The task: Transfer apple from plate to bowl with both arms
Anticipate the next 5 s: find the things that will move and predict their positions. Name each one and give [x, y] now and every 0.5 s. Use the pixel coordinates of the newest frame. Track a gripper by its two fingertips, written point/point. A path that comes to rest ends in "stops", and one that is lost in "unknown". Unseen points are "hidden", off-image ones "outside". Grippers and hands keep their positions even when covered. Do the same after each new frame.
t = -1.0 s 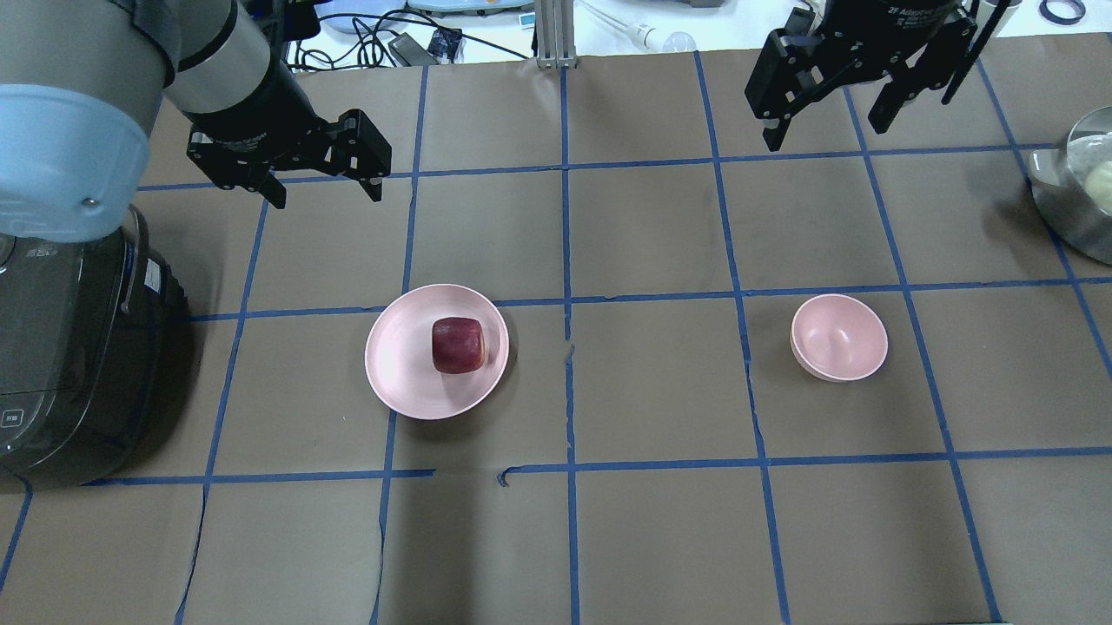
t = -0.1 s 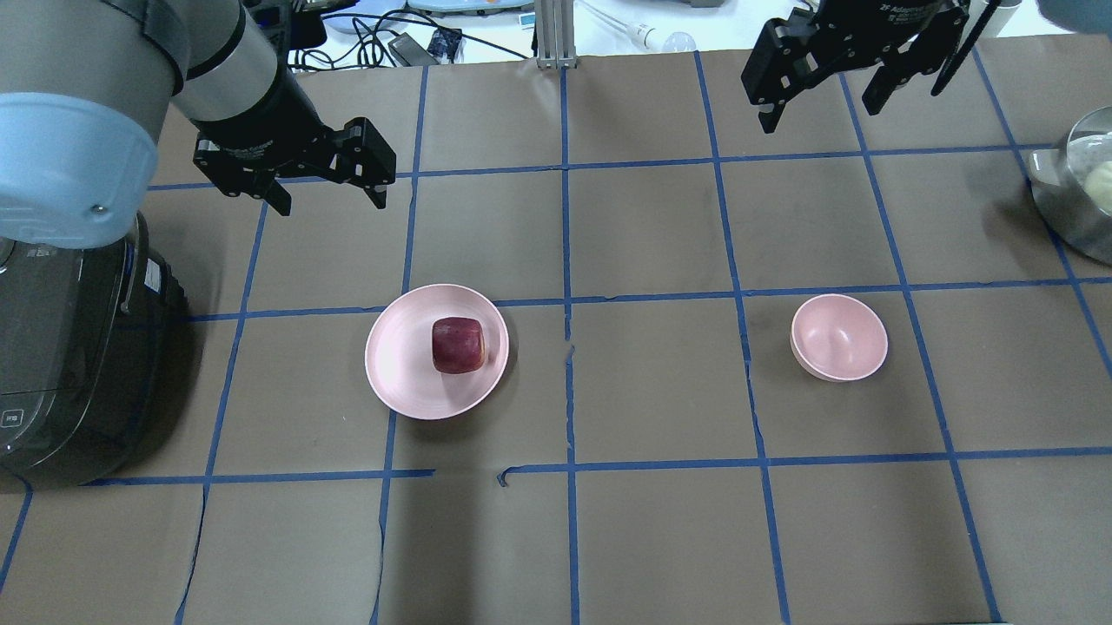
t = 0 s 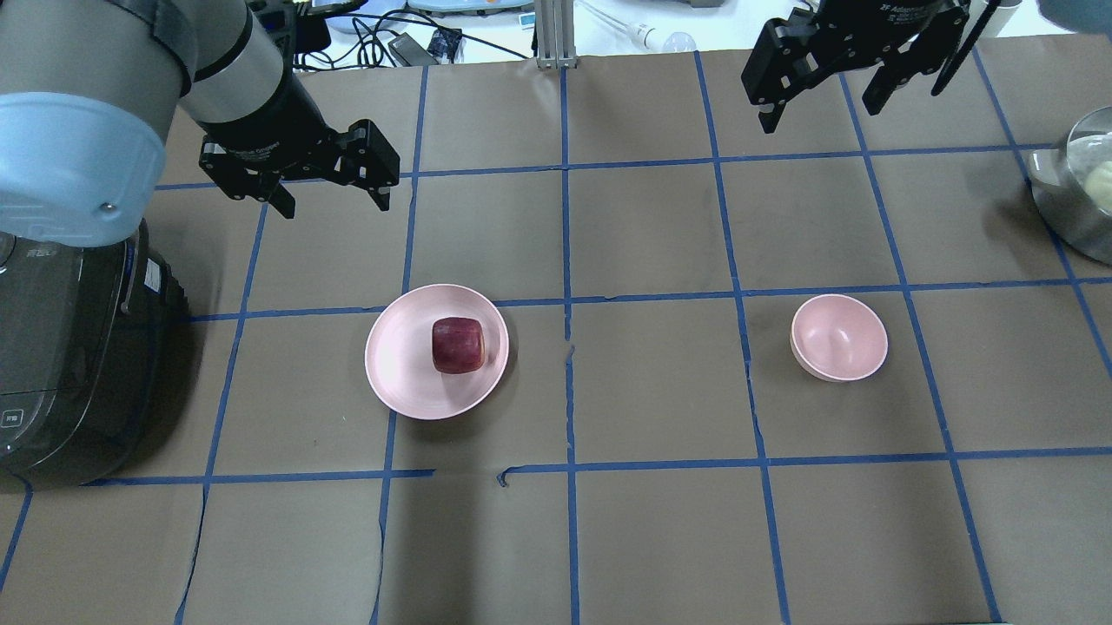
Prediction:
red apple: [459, 345] [459, 345] [460, 346] [462, 347] [465, 348] [465, 330] [468, 278] [510, 256] [563, 261] [579, 263] [583, 262]
robot's left gripper: [297, 213]/[384, 205] [333, 238]/[412, 227] [409, 306]/[477, 295] [427, 333]/[492, 324] [436, 356]/[498, 349] [443, 342]/[489, 338] [446, 283]/[495, 278] [490, 265]/[539, 253] [542, 271]/[592, 255] [560, 272]/[608, 255] [564, 275]/[611, 256]
robot's right gripper: [769, 124]/[865, 109] [770, 125]/[866, 110] [771, 125]/[867, 110] [772, 127]/[868, 112] [772, 129]/[869, 114] [771, 130]/[867, 114] [774, 131]/[870, 115] [787, 139]/[883, 125] [833, 208]/[918, 200] [860, 303]/[929, 304] [840, 347]/[894, 348]

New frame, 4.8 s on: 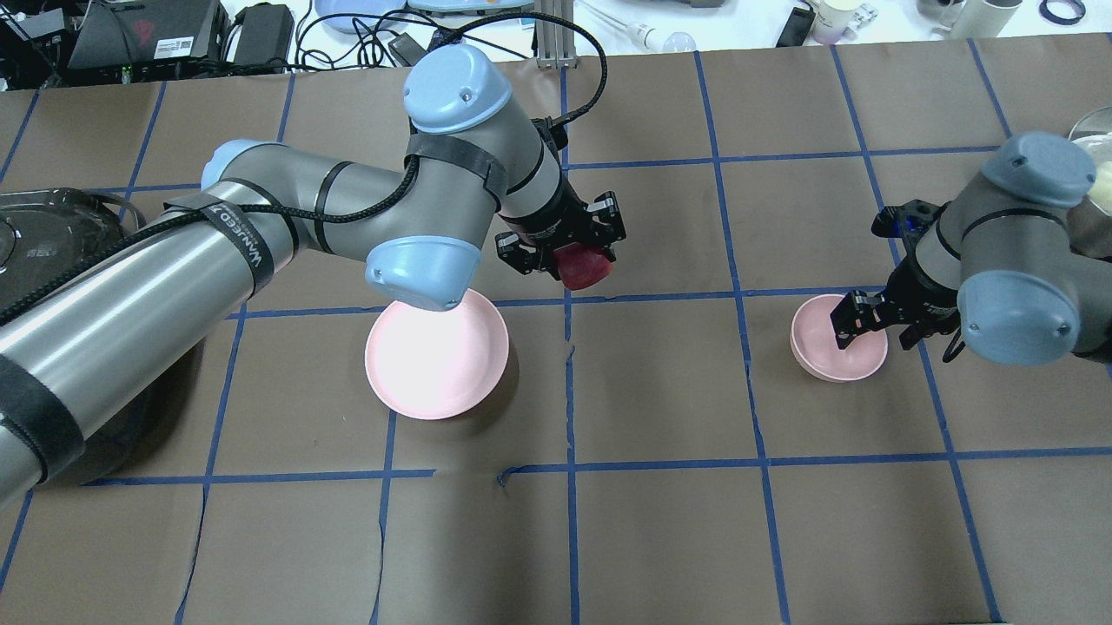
red apple: [582, 264] [584, 259] [584, 259] [584, 259] [584, 259] [596, 273] [625, 306] [651, 334] stops
small pink bowl: [839, 337] [826, 343] [767, 318] [680, 331] [655, 340] stops
robot's left gripper: [563, 274]/[610, 257] [565, 271]/[612, 252] [565, 269]/[612, 251] [564, 270]/[611, 251] [563, 269]/[611, 250] [573, 282]/[621, 263] [611, 327]/[659, 310] [633, 344]/[680, 329] [633, 338]/[688, 323] [600, 292]/[669, 277] [486, 246]/[558, 241]
robot's right gripper: [841, 339]/[903, 341] [854, 348]/[869, 348] [817, 312]/[820, 312] [706, 334]/[709, 334] [685, 337]/[710, 337] [717, 267]/[786, 264] [761, 175]/[852, 169] [763, 129]/[860, 123] [740, 125]/[838, 123] stops

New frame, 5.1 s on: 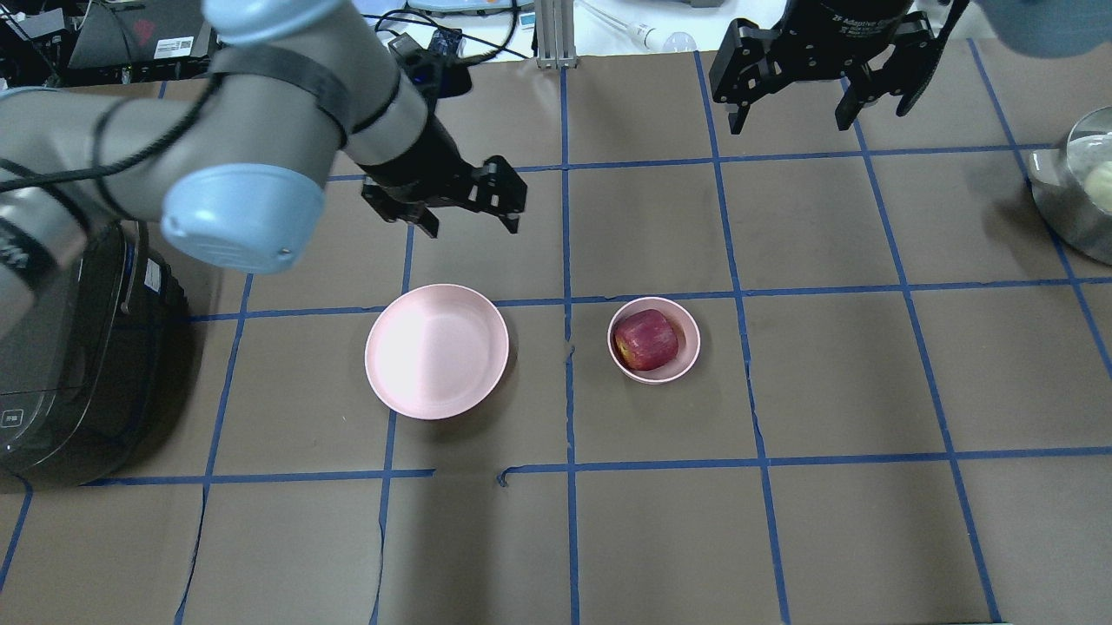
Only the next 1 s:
robot's left gripper: [438, 232]/[512, 226] [246, 197]/[333, 190] [235, 192]/[325, 183]

